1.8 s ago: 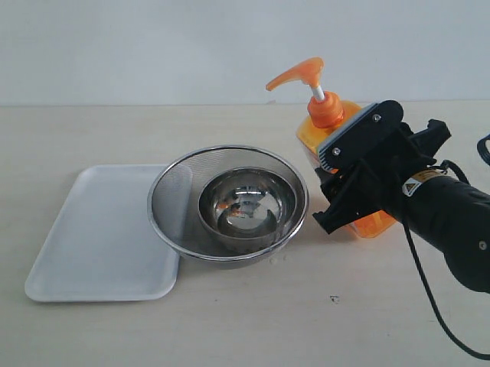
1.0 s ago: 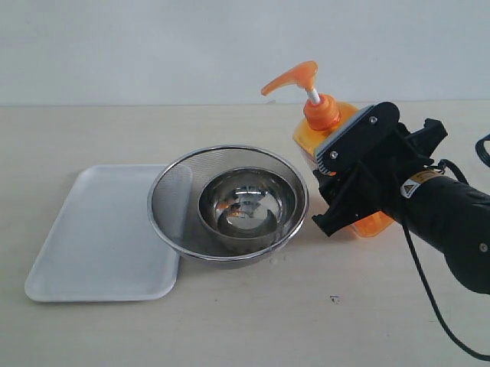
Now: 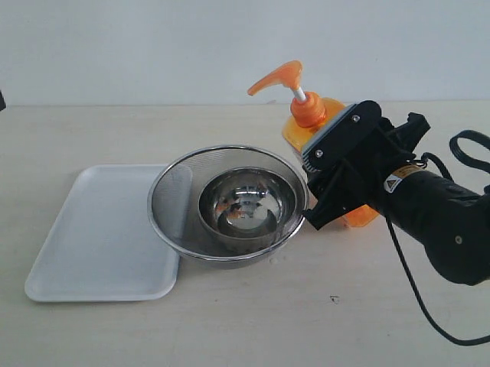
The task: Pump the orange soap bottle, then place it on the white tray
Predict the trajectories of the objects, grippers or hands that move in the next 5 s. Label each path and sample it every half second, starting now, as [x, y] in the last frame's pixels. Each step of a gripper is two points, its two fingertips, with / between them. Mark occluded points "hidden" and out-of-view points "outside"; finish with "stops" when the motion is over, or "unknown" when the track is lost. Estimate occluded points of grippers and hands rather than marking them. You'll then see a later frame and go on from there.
robot's left gripper: outside/[1, 94] [54, 72]/[56, 73] [103, 43]/[105, 45] [192, 33]/[194, 34] [252, 26]/[254, 28] [258, 43]/[260, 44] [276, 58]/[278, 60] [273, 51]/[276, 52] [279, 63]/[282, 64] [278, 67]/[280, 69] [292, 70]/[294, 71]

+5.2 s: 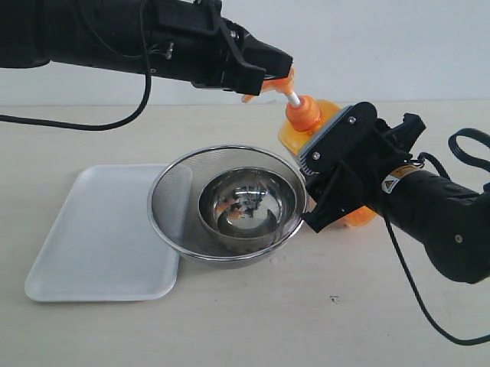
robot's left gripper: [291, 68]/[293, 70] [282, 64]/[285, 65] [282, 70]/[284, 71] [285, 76]/[288, 77] [287, 79]/[289, 80] [287, 79]/[289, 80] [279, 65]/[281, 66] [270, 11]/[273, 13] [267, 24]/[270, 25] [275, 58]/[278, 60] [277, 69]/[279, 70]

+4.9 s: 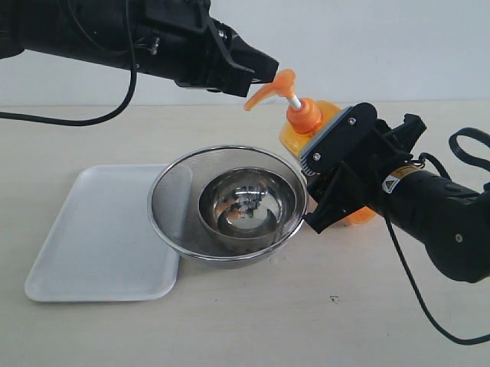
robot's left gripper: [276, 69]/[279, 70] [276, 73]/[279, 74] [280, 67]/[283, 68] [283, 74]/[285, 75] [283, 75]/[286, 76] [286, 78]/[288, 79] [289, 84]/[292, 84] [290, 85]/[292, 86] [290, 83]/[292, 84] [275, 48]/[278, 49] outside

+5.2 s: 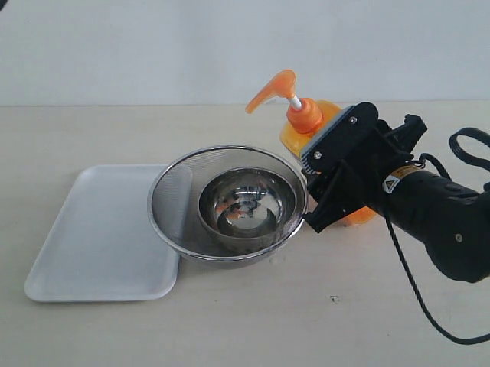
orange soap pump bottle: [330, 154] [330, 153] [330, 152] [333, 150] [336, 150] [338, 152] [342, 154] [348, 155] [353, 157] [355, 163] [356, 161]
robot's right gripper: [306, 174]/[341, 140] [306, 173]/[341, 140] [305, 172]/[342, 139] [304, 168]/[343, 139] [308, 163]/[351, 140] [313, 160]/[357, 142] [320, 158]/[367, 147] [326, 158]/[373, 150] [327, 156]/[374, 148] [329, 159]/[377, 150] [328, 160]/[377, 149]

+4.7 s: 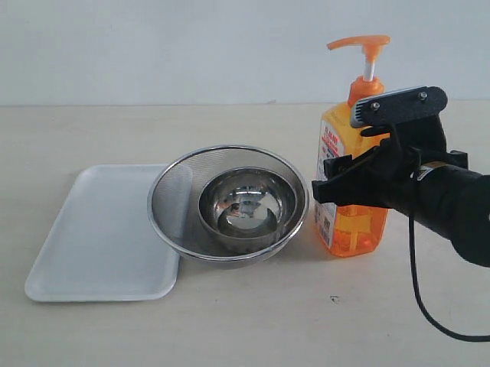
orange soap pump bottle: [354, 165] [358, 158] [346, 131] [328, 88] [308, 71] [292, 60] [250, 52] [204, 58] [158, 65] [124, 68] [86, 85]
robot's right gripper: [328, 162]/[376, 151] [330, 154]/[379, 141] [319, 128]/[368, 112] [303, 87]/[352, 67] [279, 60]/[327, 38] [266, 58]/[315, 36] [228, 33]/[280, 11] [176, 45]/[228, 22] [126, 53]/[179, 28] [92, 49]/[145, 23] [47, 60]/[100, 31]

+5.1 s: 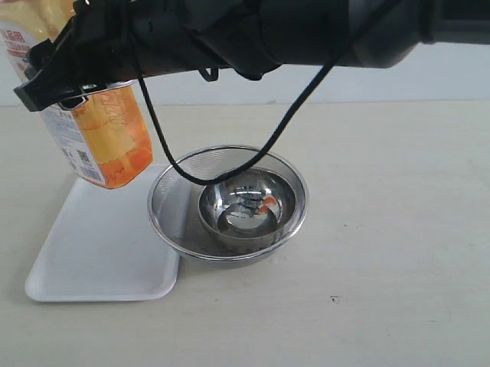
orange soap pump bottle: [78, 89] [56, 110] [54, 131] [60, 151] [62, 161] [62, 163] [65, 165] [75, 168] stops
robot's right gripper: [38, 65]/[91, 35] [6, 91]/[53, 56] [9, 129]/[48, 90] [31, 142]/[69, 107] [35, 155]/[73, 122] [34, 156]/[72, 123] [33, 158]/[72, 126] [27, 151]/[74, 115] [24, 140]/[74, 104] [20, 132]/[72, 96] [17, 116]/[71, 80]

